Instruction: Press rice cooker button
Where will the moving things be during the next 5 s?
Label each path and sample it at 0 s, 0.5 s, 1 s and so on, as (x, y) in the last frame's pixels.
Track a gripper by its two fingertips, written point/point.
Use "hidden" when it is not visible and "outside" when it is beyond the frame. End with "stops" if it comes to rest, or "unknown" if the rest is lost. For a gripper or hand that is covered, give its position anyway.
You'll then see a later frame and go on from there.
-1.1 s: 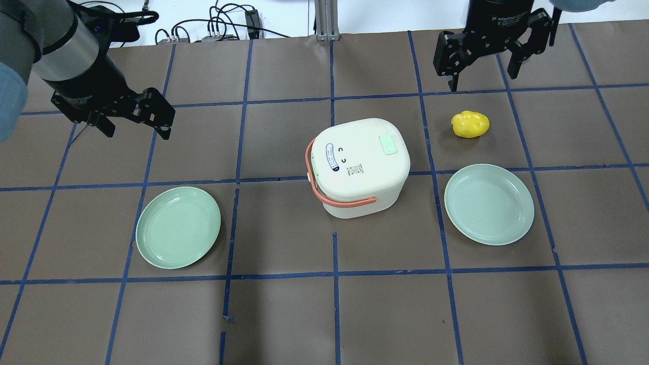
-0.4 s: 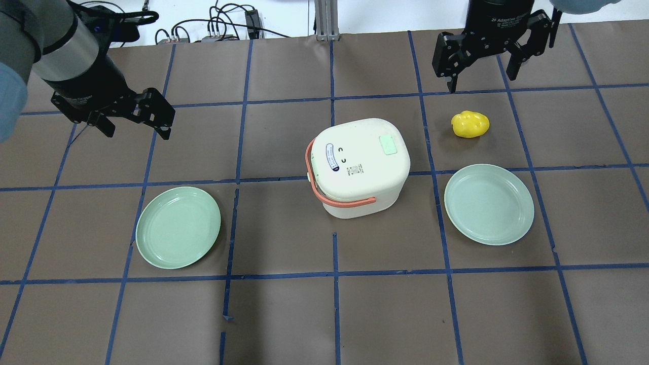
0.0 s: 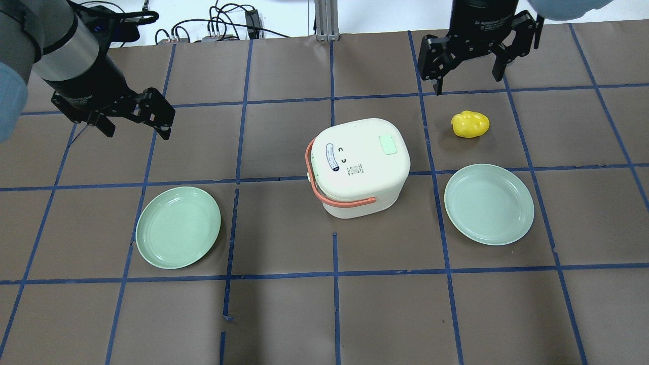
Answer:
robot's right gripper: (439, 91)/(494, 79) (398, 101)/(445, 92) (385, 118)/(402, 116) (393, 127)/(393, 127) (393, 134)/(393, 134) (392, 138)/(392, 138) (390, 140)/(390, 140) (390, 138)/(390, 138) (393, 117)/(408, 115) (432, 85)/(485, 78) (443, 82)/(499, 74)

